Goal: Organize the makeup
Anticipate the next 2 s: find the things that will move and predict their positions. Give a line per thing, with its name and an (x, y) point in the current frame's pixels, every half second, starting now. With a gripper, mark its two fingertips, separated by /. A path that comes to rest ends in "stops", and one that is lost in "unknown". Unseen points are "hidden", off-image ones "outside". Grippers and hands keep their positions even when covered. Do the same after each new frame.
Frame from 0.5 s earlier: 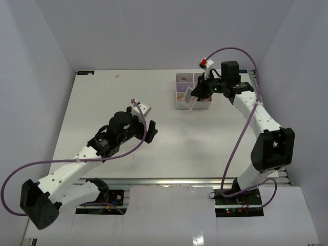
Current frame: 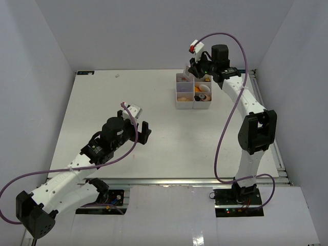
small clear makeup palette: (188, 72) (184, 71) (183, 75) (183, 77) (182, 78)
robot's right gripper: (189, 70)/(190, 69) (186, 71)/(187, 69) (185, 74)/(185, 72) (185, 77)/(185, 75) (183, 79)/(184, 73)

